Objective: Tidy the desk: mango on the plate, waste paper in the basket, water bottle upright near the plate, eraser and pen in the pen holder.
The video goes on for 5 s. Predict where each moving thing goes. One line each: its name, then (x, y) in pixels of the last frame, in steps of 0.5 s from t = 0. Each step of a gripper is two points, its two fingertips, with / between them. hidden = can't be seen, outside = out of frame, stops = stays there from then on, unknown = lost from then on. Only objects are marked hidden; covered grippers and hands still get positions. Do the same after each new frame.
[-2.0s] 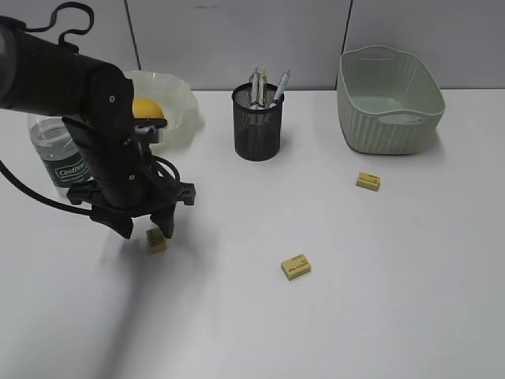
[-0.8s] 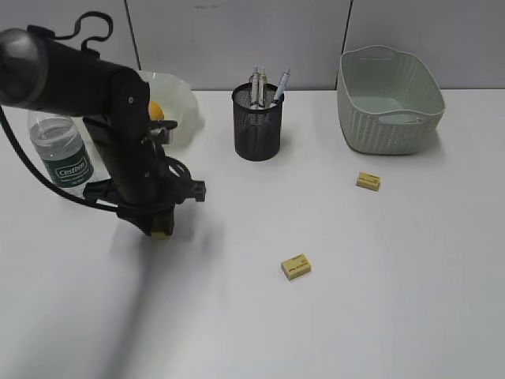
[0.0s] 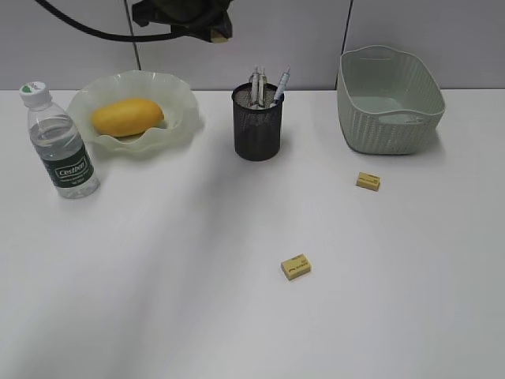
yellow eraser: (219, 34) (239, 63) (254, 90) hidden hidden hidden hidden hidden hidden hidden hidden
robot's left gripper: (215, 35)/(229, 31) (243, 73)/(255, 68) (246, 87)/(261, 80) (242, 72)/(265, 62) (205, 52)/(232, 52) (153, 64)/(182, 72) (57, 129)/(90, 143) outside outside stops

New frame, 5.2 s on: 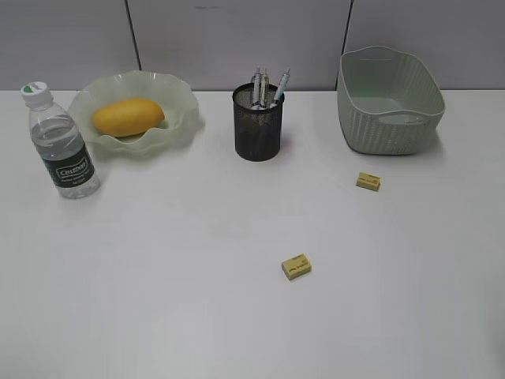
yellow eraser: (368, 182) (368, 182) (368, 182) (368, 182) (367, 181) (365, 181) (347, 162) (310, 123) (273, 84) hidden (257, 113)
robot's right gripper: outside (414, 244)/(461, 222) (358, 194)/(400, 187) (345, 163)/(384, 171) (345, 178)/(382, 188) (353, 178)/(374, 184) (327, 146)/(347, 150) (257, 11)/(278, 15) (252, 52)/(271, 55) (248, 82)/(273, 84) (241, 72)/(277, 74)

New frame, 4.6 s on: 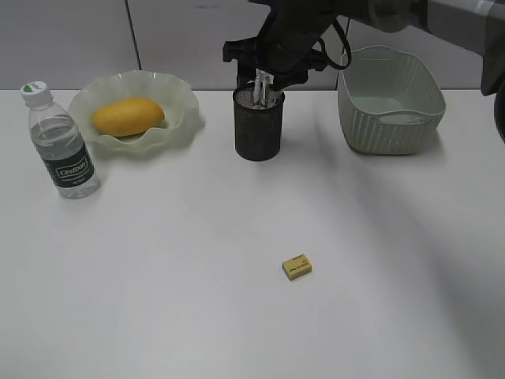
robot's left gripper: outside outside outside outside outside outside outside outside outside (151, 156)/(183, 180) (264, 205)/(291, 237)
robot's right gripper: (241, 83)/(273, 85) (246, 61)/(283, 61) (282, 71)/(323, 66) (358, 127)/(403, 112) (468, 226)/outside outside outside stops

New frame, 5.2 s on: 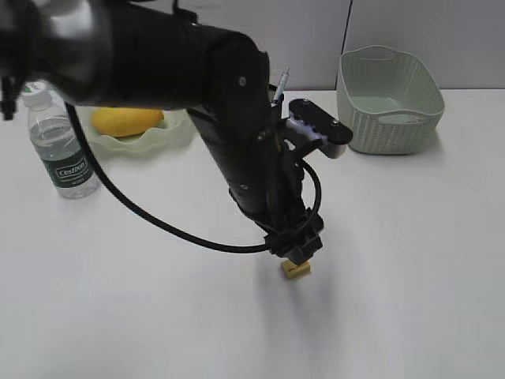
yellow eraser: (296, 267) (296, 267) (296, 267) hidden hidden hidden (252, 73) (259, 88) (263, 101) stops
robot's left gripper: (274, 222)/(301, 255) (277, 236)/(303, 268) (277, 250)/(301, 280) (279, 253)/(291, 269) (276, 248)/(284, 260) (265, 82)/(277, 90) (244, 52)/(256, 53) (251, 88)/(265, 88) (244, 75)/(271, 74) (213, 44)/(245, 46) (208, 48)/(240, 52)

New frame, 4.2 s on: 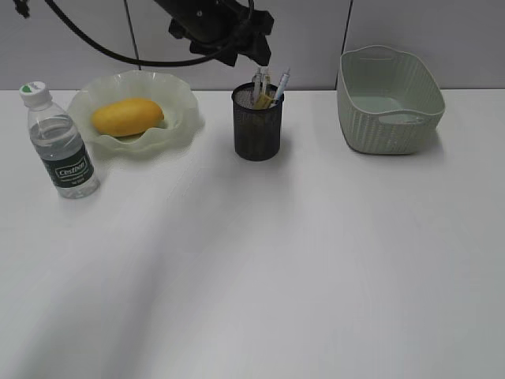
robot's left gripper: (234, 57)/(263, 57) (203, 51)/(234, 54) (206, 73)/(237, 79) (159, 113)/(191, 126) (58, 188)/(89, 210) outside outside stops

